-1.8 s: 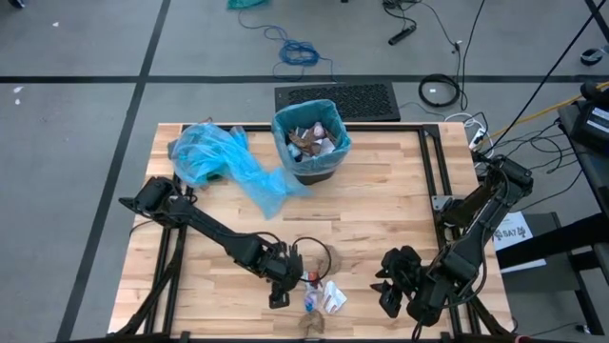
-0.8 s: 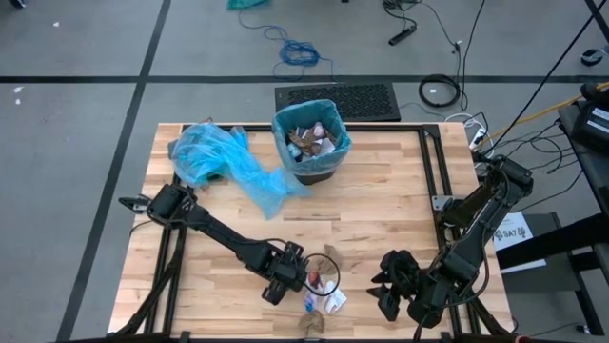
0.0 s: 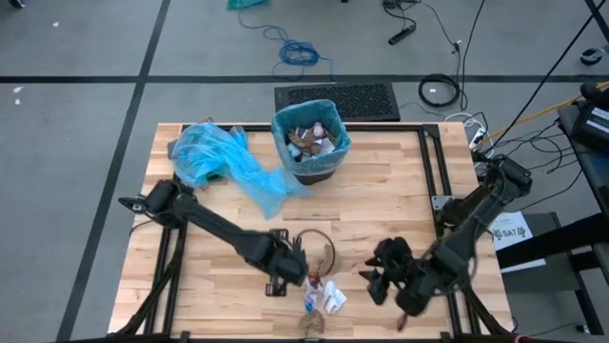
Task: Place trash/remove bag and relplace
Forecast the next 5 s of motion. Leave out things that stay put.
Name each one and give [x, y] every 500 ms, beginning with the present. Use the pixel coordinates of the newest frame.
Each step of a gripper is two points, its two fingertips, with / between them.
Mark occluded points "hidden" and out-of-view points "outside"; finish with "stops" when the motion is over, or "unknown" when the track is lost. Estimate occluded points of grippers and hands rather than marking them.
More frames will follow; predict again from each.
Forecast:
small white paper ball: hidden hidden hidden [302, 130] [315, 134] stops
crumpled brown paper: [329, 260] [329, 260] [329, 260] [329, 260] [329, 260] [329, 260] [329, 260] [329, 260] [330, 263] [335, 257] [345, 223]
robot's left gripper: [284, 263]/[284, 263] [291, 200]/[291, 200] [296, 133]/[296, 133] [300, 106]/[303, 113] [288, 130]/[292, 139] [289, 200]/[292, 209] [280, 238]/[286, 245] [276, 250]/[282, 257] [272, 260]/[277, 268] [264, 276]/[267, 285] [273, 253]/[277, 262]
robot's right gripper: [360, 272]/[365, 264] [345, 247]/[351, 239] [337, 215]/[343, 209] [330, 202]/[337, 197] [330, 205]/[336, 199] [342, 232]/[347, 225] [333, 255]/[339, 247] [333, 253]/[339, 246] [328, 260]/[336, 254] [338, 260]/[338, 260] [355, 210]/[355, 210]

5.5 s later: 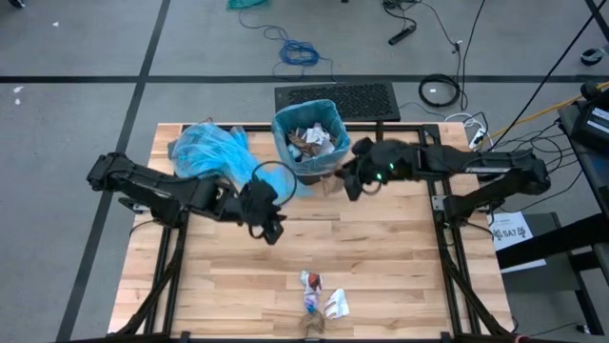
crumpled brown paper: [332, 184] [317, 146] [309, 131] stops
robot's left gripper: [281, 208]/[286, 215] [275, 176]/[278, 181] [263, 141]/[265, 145] [264, 144]/[267, 147] [270, 171]/[273, 174] [281, 201]/[283, 205] [313, 219]/[314, 223] [311, 259]/[308, 266] [314, 258]/[307, 270] [314, 272]/[299, 281] [315, 274]/[302, 278]
robot's right gripper: [334, 172]/[334, 172] [318, 136]/[318, 136] [313, 123]/[319, 118] [330, 135]/[337, 129] [356, 191]/[361, 182] [359, 250]/[362, 241] [359, 260]/[362, 252] stops

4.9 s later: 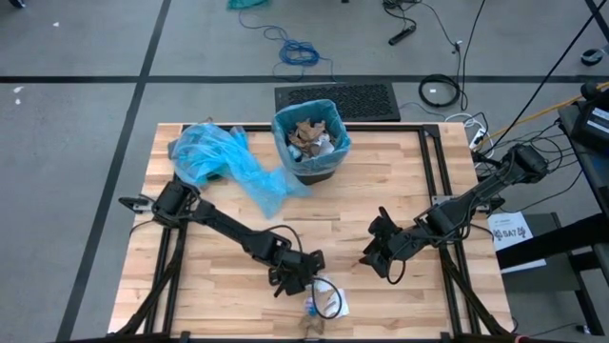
crumpled white paper with red print: [321, 282] [329, 272] stops
robot's left gripper: [316, 274]/[302, 278] [315, 269]/[315, 269] [311, 252]/[310, 253] [312, 253]/[312, 254] [309, 284]/[310, 285] [324, 283]/[330, 289] [329, 282]/[339, 287] [317, 285]/[328, 288] [307, 285]/[318, 289] [312, 284]/[314, 284] [316, 278]/[317, 279]
robot's right gripper: [360, 261]/[363, 254] [360, 261]/[363, 254] [360, 261]/[363, 254] [360, 261]/[363, 254] [360, 261]/[364, 254] [364, 268]/[366, 260] [374, 278]/[374, 268] [378, 282]/[377, 271] [378, 282]/[377, 271] [379, 283]/[377, 271] [367, 284]/[363, 272]

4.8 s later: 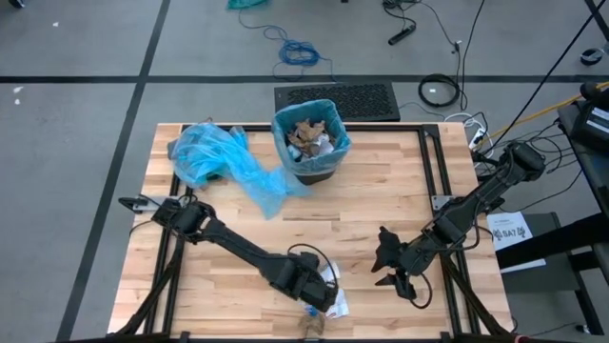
crumpled white paper with red print: [330, 272] [330, 272] [330, 272] [330, 272] [330, 272] [330, 272] [330, 272] [330, 272] [330, 272] [322, 256] [303, 218]
pale printed paper ball: hidden [300, 252] hidden hidden [303, 116] hidden [307, 140] stops
robot's left gripper: [315, 285]/[316, 286] [310, 260]/[311, 261] [289, 234]/[291, 234] [288, 155]/[289, 156] [299, 121]/[300, 122] [302, 129]/[308, 138] [280, 137]/[288, 145] [269, 195]/[274, 207] [281, 243]/[287, 258] [281, 240]/[285, 257] [276, 214]/[277, 230]
robot's right gripper: [375, 284]/[372, 273] [354, 280]/[350, 269] [344, 276]/[342, 266] [335, 259]/[336, 250] [331, 247]/[335, 240] [329, 242]/[335, 237] [324, 244]/[328, 237] [336, 270]/[334, 260] [336, 269]/[332, 258] [322, 270]/[321, 268] [305, 220]/[305, 220]

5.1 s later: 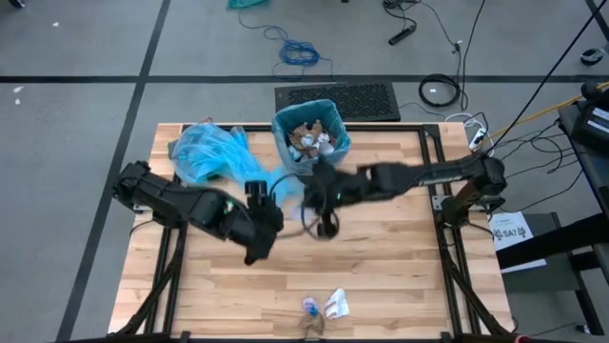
crumpled white paper with red print: [299, 211] [298, 138] [315, 124] [321, 125] stops
crumpled white paper with text: [336, 305] [336, 305] [336, 305] [336, 305] [336, 305] [336, 305] [336, 305] [336, 305] [335, 305] [334, 305] [334, 289]
robot's left gripper: [275, 207]/[276, 223] [254, 184]/[255, 199] [256, 201]/[257, 216] [263, 201]/[264, 215] [273, 206]/[273, 220] [280, 215]/[281, 228] [278, 225]/[278, 238] [277, 229]/[277, 241] stops
robot's right gripper: [301, 204]/[301, 204] [298, 133]/[298, 133] [317, 116]/[321, 113] [318, 139]/[326, 134] [344, 172]/[349, 163] [355, 253]/[359, 243] [350, 297]/[349, 285] [340, 296]/[340, 284] [341, 302]/[340, 283] [338, 319]/[329, 297] [332, 314]/[328, 298]

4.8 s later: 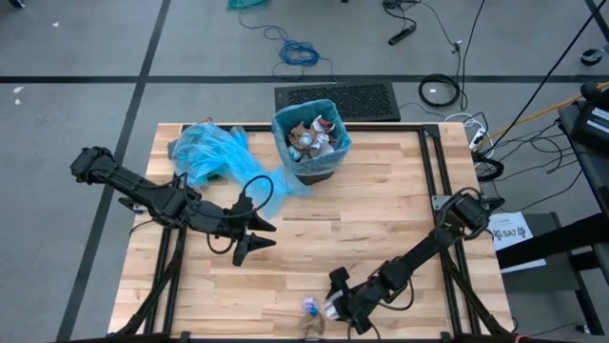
crumpled white paper with text: [334, 305] [335, 266] [335, 226] [336, 187] [317, 119] [313, 133] [310, 144] stops
robot's left gripper: [276, 230]/[276, 243] [276, 228]/[277, 240] [278, 229]/[278, 241] [275, 201]/[275, 214] [263, 194]/[263, 207] [262, 195]/[262, 207] [262, 194]/[262, 207] [266, 194]/[267, 205] [269, 212]/[269, 223] [290, 256]/[286, 272] [314, 278]/[307, 292]
robot's right gripper: [335, 319]/[326, 299] [335, 303]/[335, 302] [346, 255]/[346, 255] [325, 181]/[325, 181] [311, 114]/[311, 114] [301, 114]/[309, 111] [304, 125]/[314, 122] [298, 145]/[306, 141] [334, 214]/[341, 204] [360, 253]/[366, 241] [371, 272]/[377, 260]

